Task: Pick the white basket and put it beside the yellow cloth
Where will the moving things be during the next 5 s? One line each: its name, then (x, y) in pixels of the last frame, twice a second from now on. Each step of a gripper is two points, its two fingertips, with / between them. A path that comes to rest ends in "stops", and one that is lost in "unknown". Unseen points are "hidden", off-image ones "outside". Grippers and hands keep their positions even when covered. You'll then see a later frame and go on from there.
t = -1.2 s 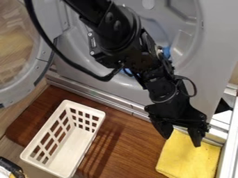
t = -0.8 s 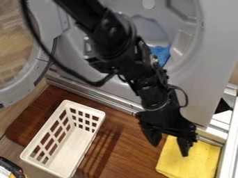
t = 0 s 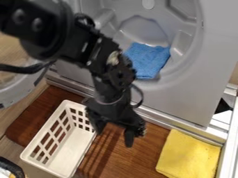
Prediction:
white plastic basket: (64, 138) (64, 138) (65, 139) (68, 141) (72, 137) (83, 130) (104, 129) (120, 137) (122, 138) stops
black robot gripper: (99, 134)/(129, 147) (79, 145)/(108, 155) (77, 154)/(98, 161) (85, 156)/(95, 159) (84, 147)/(90, 150) (87, 143)/(91, 147) (101, 147)/(104, 151) (114, 155)/(116, 160) (114, 151)/(120, 163) (112, 145)/(122, 166) (109, 139)/(122, 164)

